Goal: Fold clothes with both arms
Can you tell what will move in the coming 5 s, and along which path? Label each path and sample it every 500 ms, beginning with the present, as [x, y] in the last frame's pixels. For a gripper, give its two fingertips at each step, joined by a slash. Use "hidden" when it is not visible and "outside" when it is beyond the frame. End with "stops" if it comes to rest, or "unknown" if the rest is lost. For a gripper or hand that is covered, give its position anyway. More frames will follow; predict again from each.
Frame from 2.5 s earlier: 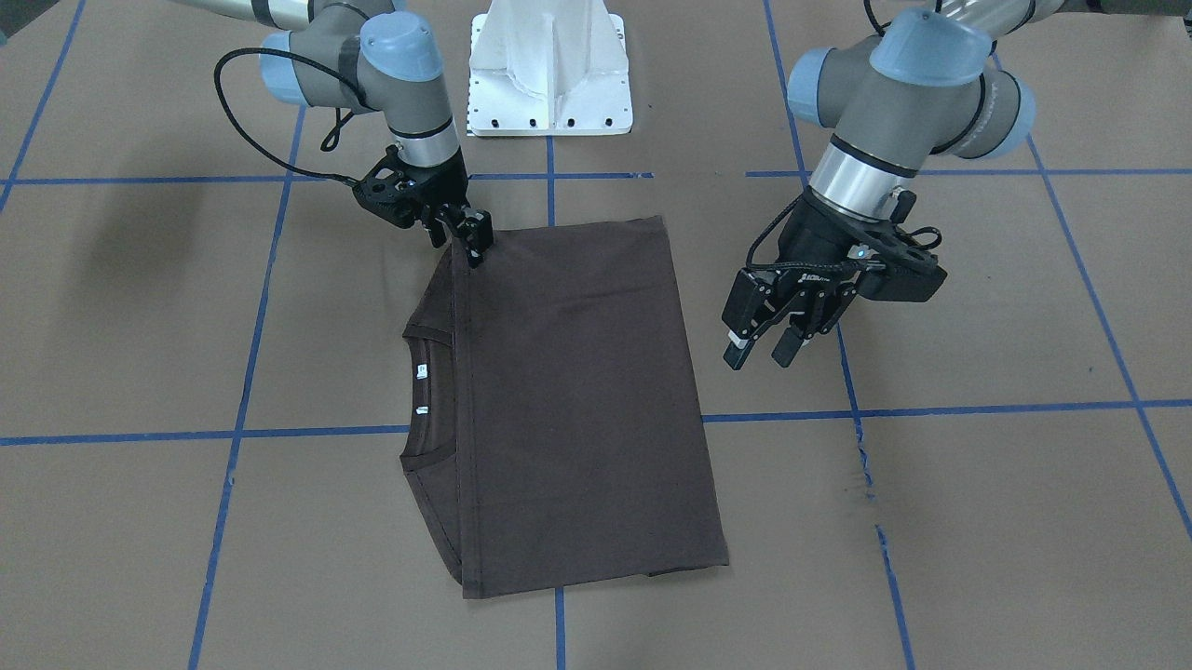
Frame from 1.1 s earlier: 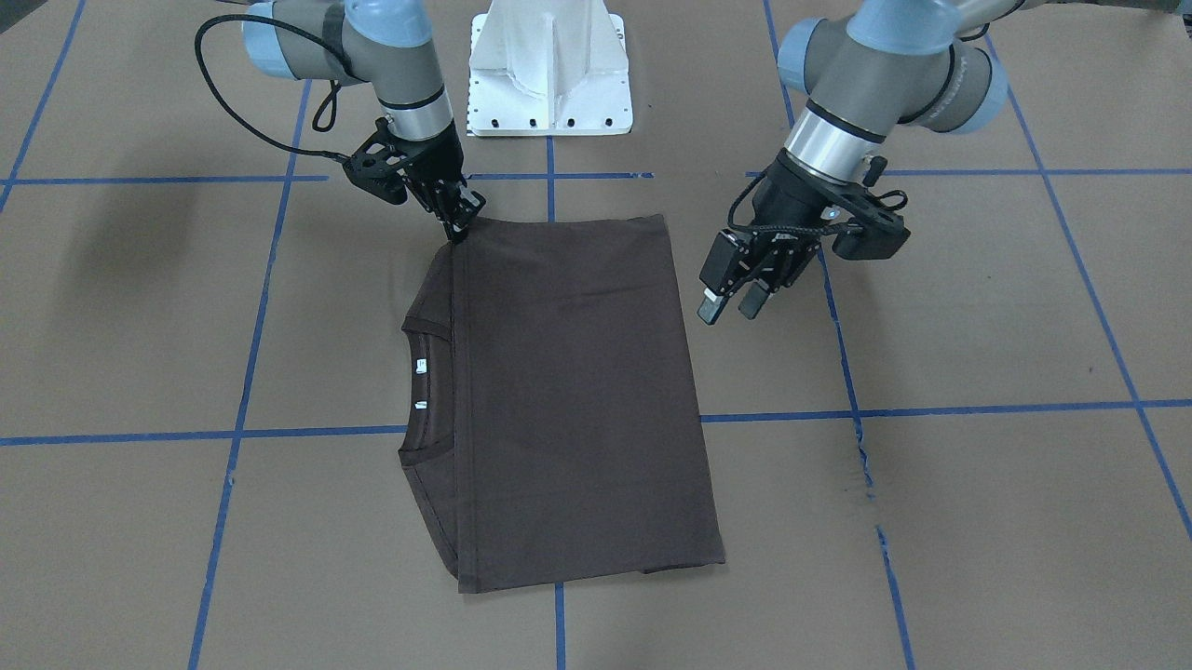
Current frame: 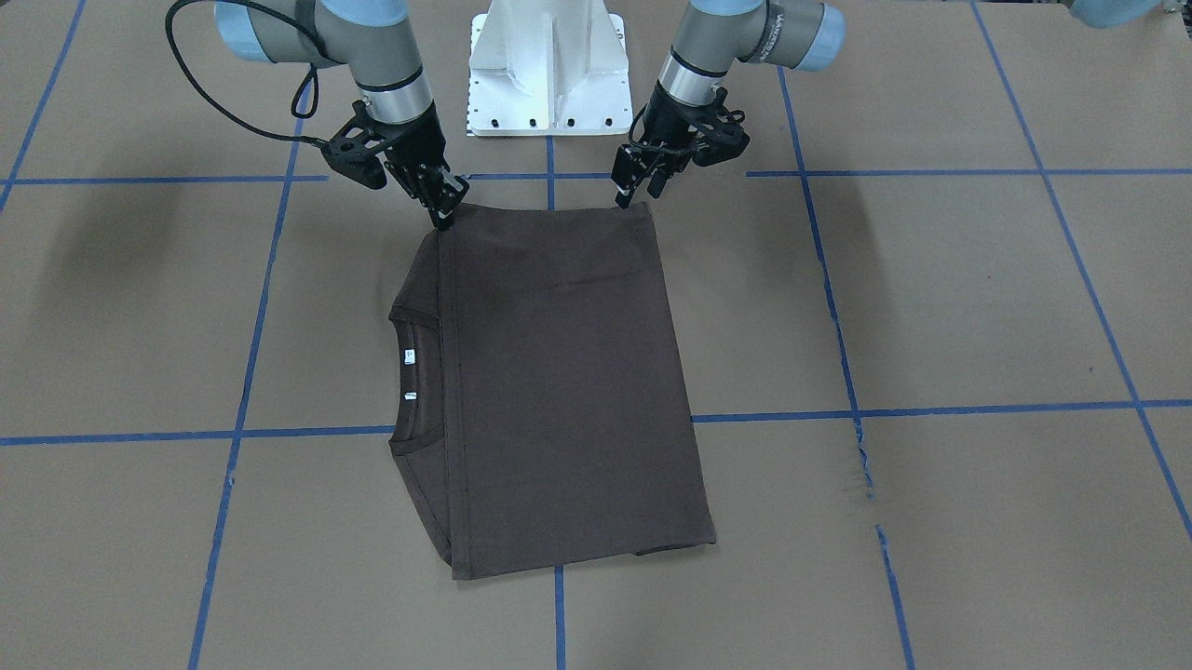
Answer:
dark brown T-shirt: [551, 389] [551, 389] [551, 389] [551, 389] [549, 384] [546, 377] [533, 332] [518, 278] [513, 297] [512, 320] [511, 341]
robot's left gripper: [650, 198]/[620, 208] [648, 201]/[623, 209] [648, 205]/[626, 212] [648, 209]/[629, 215] [645, 212]/[632, 216] [638, 205]/[637, 205] [642, 162]/[641, 162] [639, 124]/[638, 124] [625, 178]/[624, 178] [633, 253]/[632, 254] [671, 411]/[653, 415]
robot's right gripper: [445, 229]/[443, 228] [445, 229]/[443, 228] [442, 230]/[440, 229] [443, 229]/[440, 228] [442, 229]/[440, 228] [444, 225]/[441, 224] [438, 155]/[436, 154] [421, 128]/[419, 127] [413, 180]/[412, 179] [410, 249]/[408, 247] [421, 417]/[402, 402]

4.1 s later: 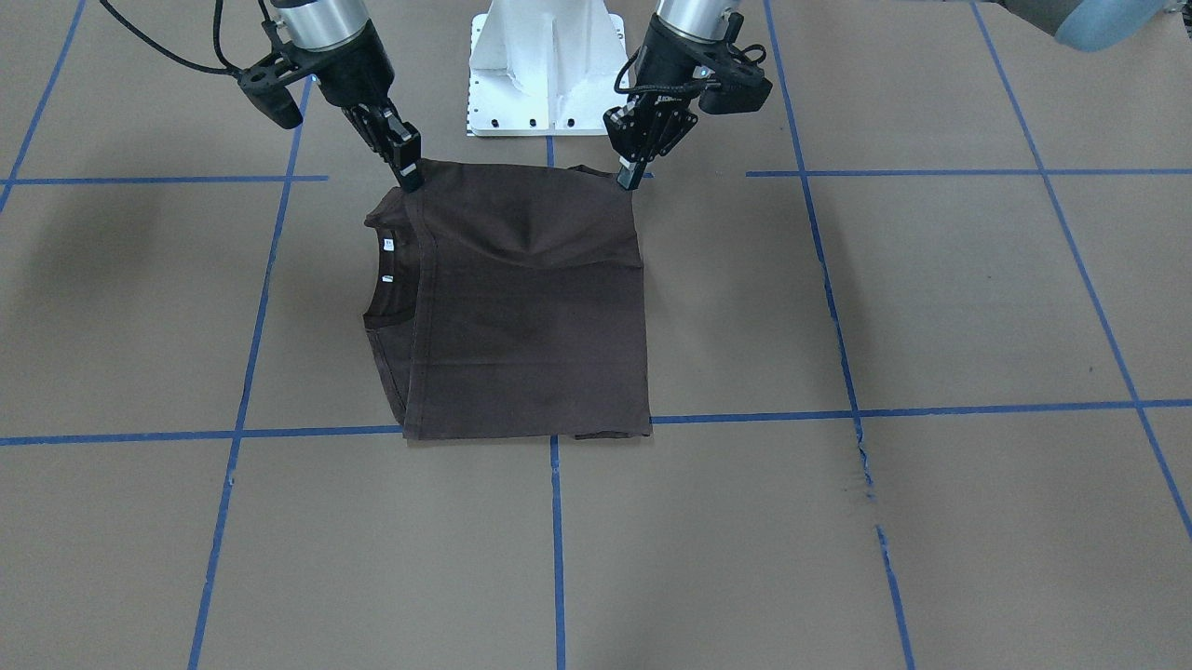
dark brown T-shirt: [512, 303] [511, 325] [510, 346] stops
robot's left gripper: [626, 192]/[626, 192] [633, 282]/[632, 282] [695, 433]/[663, 440] [731, 409]/[663, 416] [618, 304]/[588, 301] [590, 301]/[589, 301] [574, 382]/[573, 382] [605, 510]/[605, 510] [638, 456]/[638, 456] [744, 399]/[744, 399] [833, 367]/[832, 367]
robot's right gripper: [415, 193]/[413, 192] [407, 269]/[405, 268] [415, 457]/[386, 436] [375, 492]/[325, 457] [358, 459]/[333, 444] [338, 441]/[338, 441] [326, 434]/[326, 434] [323, 434]/[323, 434] [363, 406]/[363, 406] [453, 345]/[453, 345] [499, 343]/[499, 343]

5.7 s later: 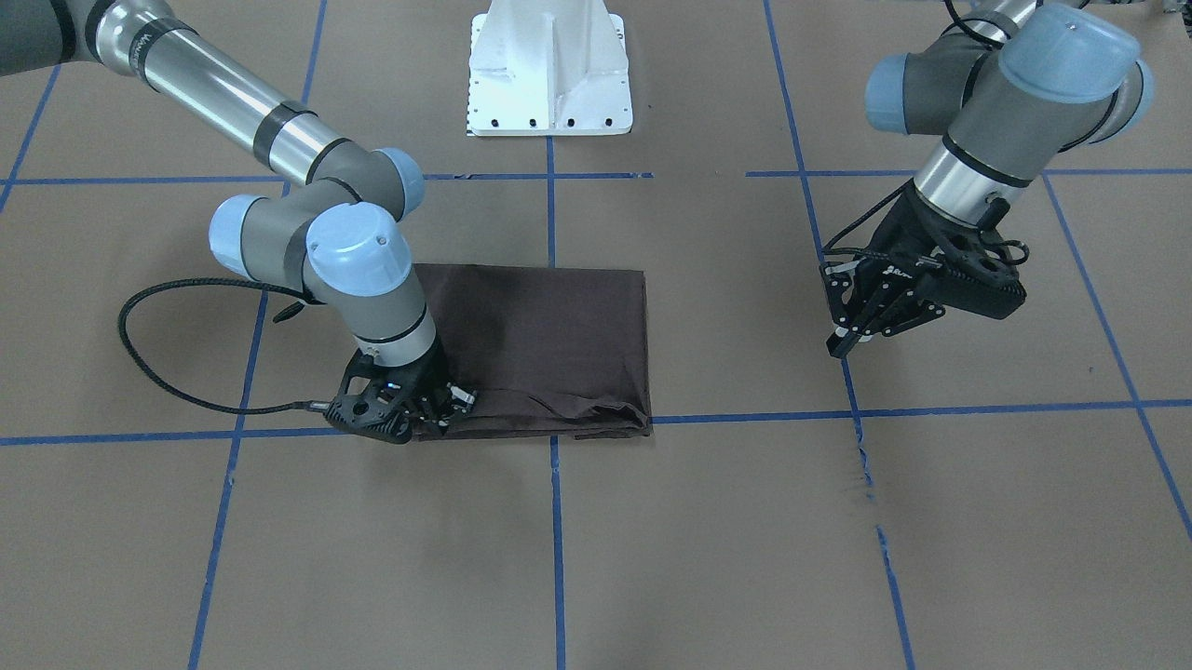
robot's left gripper: [833, 354]/[833, 354] [834, 349]/[833, 349] [912, 356]/[912, 356] [1154, 349]/[1153, 349] outside outside outside outside outside stops
robot's right gripper: [439, 432]/[439, 432] [326, 501]/[326, 501] [142, 510]/[142, 510] outside outside outside outside outside outside outside outside

